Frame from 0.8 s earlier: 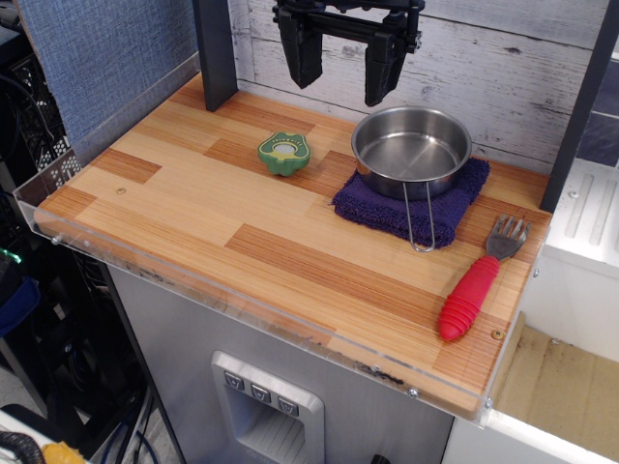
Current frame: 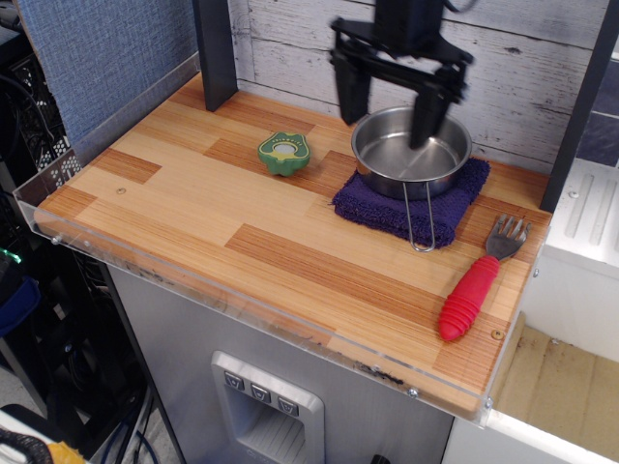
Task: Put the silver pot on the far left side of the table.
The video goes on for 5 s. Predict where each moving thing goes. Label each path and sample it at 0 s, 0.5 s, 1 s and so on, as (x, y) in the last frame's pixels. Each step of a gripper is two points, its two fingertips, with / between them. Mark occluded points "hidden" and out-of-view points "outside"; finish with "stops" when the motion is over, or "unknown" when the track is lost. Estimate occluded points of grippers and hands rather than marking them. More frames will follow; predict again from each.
silver pot with wire handle: (411, 155) (411, 155) (411, 155) (408, 154) (395, 151) (382, 148) (293, 147) (210, 140) (175, 126) (184, 132) (174, 140)
black robot gripper: (352, 122)/(418, 145) (381, 139)/(439, 162) (410, 157)/(460, 178) (432, 170)/(473, 189) (426, 163)/(452, 176) (419, 156)/(431, 163) (332, 152)/(343, 159) (244, 145)/(257, 152) (204, 133)/(217, 139) (213, 140)/(223, 145) (203, 148)/(215, 153)

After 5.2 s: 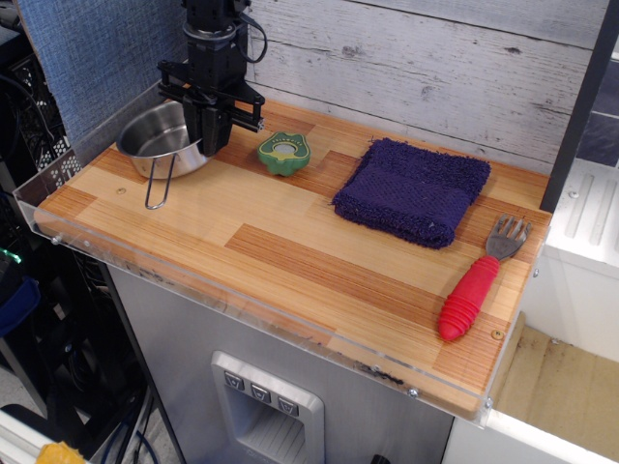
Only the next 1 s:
black robot gripper: (198, 150)/(210, 155) (190, 151)/(215, 159) (173, 92)/(227, 108)

